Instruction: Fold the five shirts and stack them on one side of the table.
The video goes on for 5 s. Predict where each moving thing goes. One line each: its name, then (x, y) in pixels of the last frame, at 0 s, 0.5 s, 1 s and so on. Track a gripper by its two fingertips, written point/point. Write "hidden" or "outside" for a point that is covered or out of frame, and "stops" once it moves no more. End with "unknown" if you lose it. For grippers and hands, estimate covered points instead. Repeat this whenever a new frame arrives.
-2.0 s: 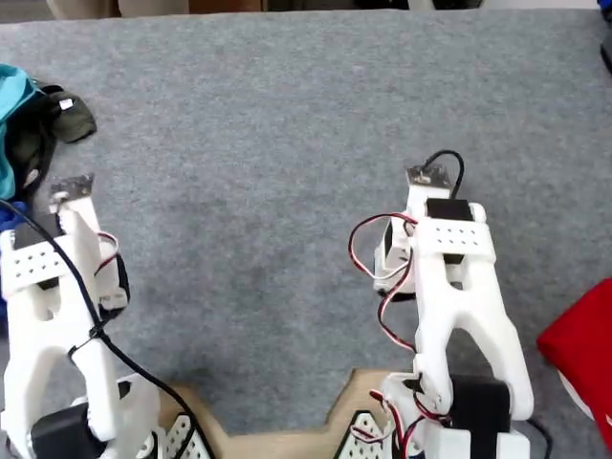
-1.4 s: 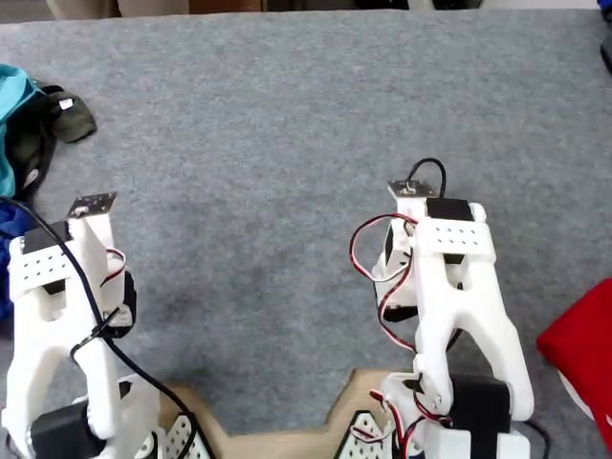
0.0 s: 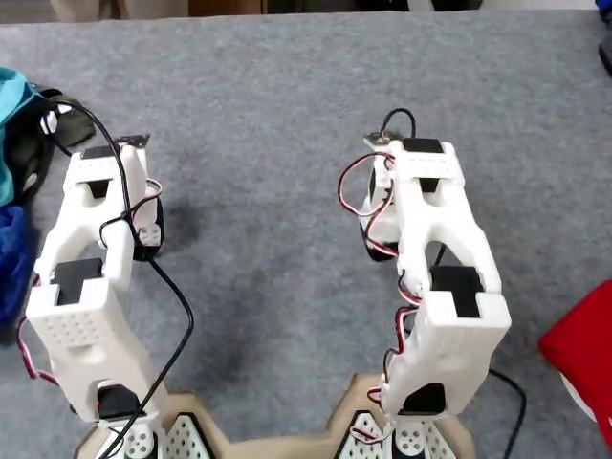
teal shirt: (8, 120) (8, 120) (8, 120) (8, 120) (8, 120) (8, 120) (7, 118) (6, 117) (13, 125) (109, 170) (226, 231)
left gripper: (142, 254)/(149, 252) (138, 252)/(146, 251) (135, 251)/(143, 249) (132, 249)/(141, 247) (48, 199)/(66, 193) outside outside outside outside (102, 145)/(110, 144) (233, 224)/(240, 228)
right gripper: (378, 256)/(386, 256) (377, 252)/(385, 252) (376, 249)/(384, 249) (375, 245)/(383, 245) (369, 200)/(379, 198) (355, 184)/(364, 181) (338, 187)/(348, 184) (341, 187)/(350, 183) (351, 185)/(361, 182) (417, 197)/(426, 197) (472, 246)/(481, 248)

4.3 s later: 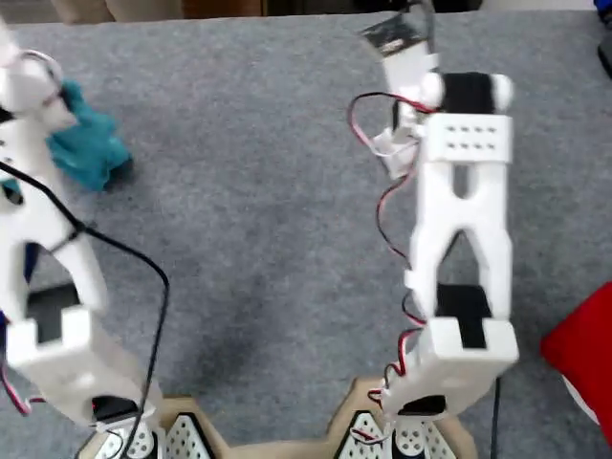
teal shirt: (62, 145) (179, 206) (271, 257) (266, 266) (263, 271) (263, 271) (260, 269) (207, 231) (171, 222) (168, 231) (167, 232)
left gripper: (50, 113)/(57, 111) (180, 193)/(188, 194) (272, 250)/(285, 253) (207, 221)/(244, 216) (161, 210)/(205, 201) (164, 237)/(196, 235) (170, 228)/(178, 226) (130, 157)/(137, 154) (91, 148)/(99, 145) (87, 176)/(95, 173) (88, 184)/(96, 181)
right gripper: (395, 178)/(404, 177) (450, 227)/(459, 228) (486, 265)/(495, 268) (446, 263)/(456, 264) (414, 260)/(424, 260) (420, 254)/(429, 254) (420, 254)/(429, 254) (347, 251)/(361, 248) (252, 246)/(274, 240) (206, 267)/(233, 261) (199, 278)/(221, 273)

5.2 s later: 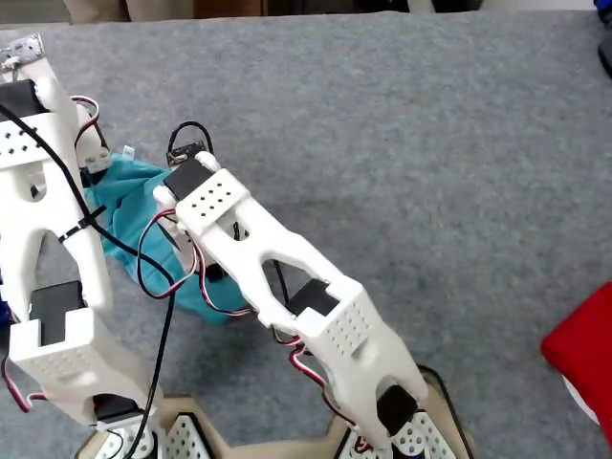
teal shirt: (167, 232) (167, 232) (167, 232) (167, 232) (167, 232) (231, 166) (244, 175) (244, 202) (244, 208) stops
left gripper: (88, 184)/(96, 181) (89, 184)/(97, 181) (88, 184)/(95, 181) (86, 184)/(94, 182) (85, 186)/(93, 183) (86, 186)/(94, 183) (95, 192)/(103, 189) (107, 200)/(114, 197) (105, 203)/(113, 200) (101, 207)/(109, 204) (102, 214)/(109, 212)
right gripper: (204, 279)/(220, 274) (216, 251)/(242, 244) (209, 234)/(233, 228) (201, 220)/(222, 215) (207, 215)/(214, 212) (293, 116)/(302, 116) (321, 109)/(337, 110) (334, 126)/(359, 127) (299, 197)/(322, 186) (259, 266)/(279, 242) (258, 273)/(275, 250)

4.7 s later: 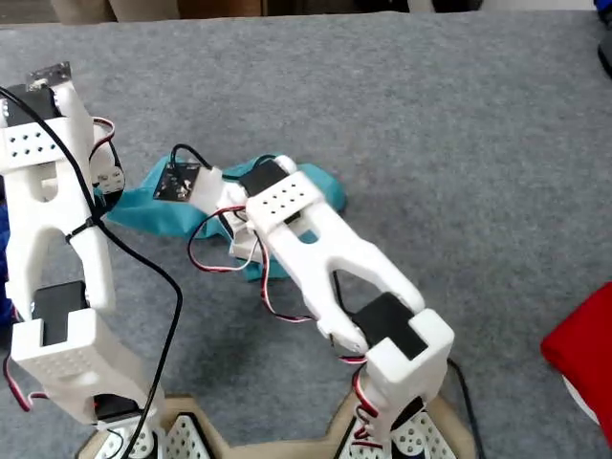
left gripper: (101, 213)/(109, 210) (102, 215)/(110, 212) (102, 216)/(110, 213) (102, 216)/(110, 213) (102, 216)/(110, 213) (102, 216)/(110, 213) (102, 216)/(110, 213) (102, 218)/(110, 215) (107, 226)/(115, 223) stops
right gripper: (254, 270)/(274, 244) (260, 275)/(276, 254) (263, 273)/(272, 262) (273, 260)/(279, 254) (282, 239)/(289, 232) (287, 227)/(299, 213) (287, 228)/(305, 207) (274, 235)/(293, 211) (273, 227)/(285, 212) (275, 220)/(282, 212) (288, 187)/(295, 181)

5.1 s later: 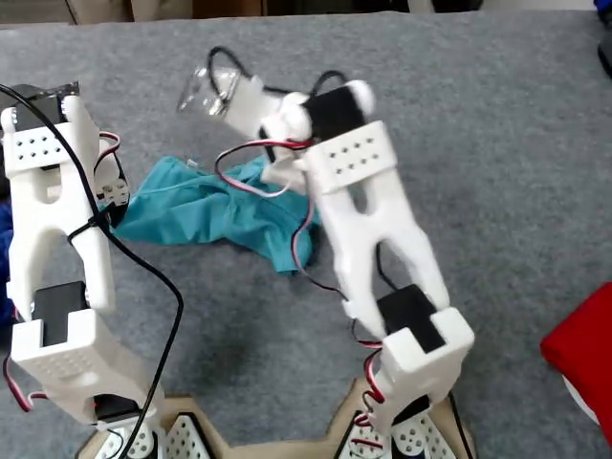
teal shirt: (239, 204) (254, 183) (270, 163) (281, 146) (274, 143) (268, 140) (309, 160) (344, 181) (352, 198) stops
left gripper: (108, 228)/(116, 225) (98, 205)/(106, 203) (88, 183)/(96, 180) (81, 171)/(88, 169) (81, 199)/(89, 199) (82, 228)/(90, 229) (119, 185)/(149, 174) (176, 155)/(221, 137) (289, 170)/(320, 166) (299, 169)/(321, 167) (310, 167)/(322, 167)
right gripper: (292, 179)/(298, 173) (338, 125)/(345, 120) (385, 72)/(393, 67) (422, 29)/(430, 24) outside outside outside (434, 84)/(443, 82) (458, 145)/(467, 145) (451, 145)/(460, 145) (444, 145)/(452, 145)

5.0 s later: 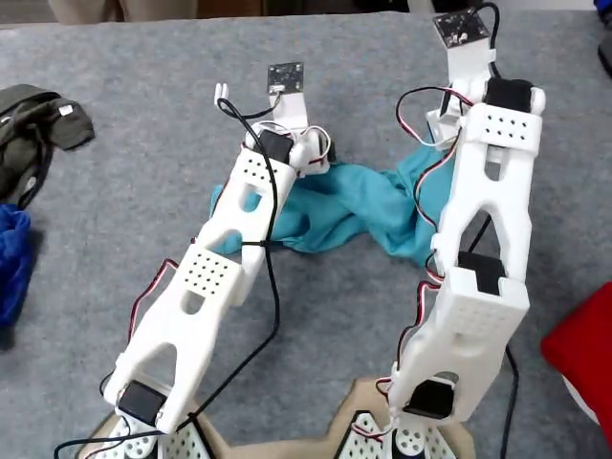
teal shirt: (352, 198) (345, 178) (338, 157) (316, 120) (292, 167) (285, 225) (263, 175) (259, 163) (241, 116) (242, 111) (242, 99)
left gripper: (310, 167)/(322, 167) (284, 123)/(295, 122) (257, 79)/(267, 76) (208, 34)/(217, 31) (46, 36)/(60, 31) (73, 97)/(86, 93) (98, 50)/(106, 46) (123, 60)/(131, 56) (101, 7)/(110, 4) (101, 6)/(110, 2) outside
right gripper: (444, 145)/(452, 145) (449, 102)/(458, 101) (454, 58)/(464, 56) (473, 7)/(485, 5) (561, 34)/(576, 33) (510, 40)/(523, 39) (404, 13)/(415, 11) (369, 4)/(379, 2) outside outside outside

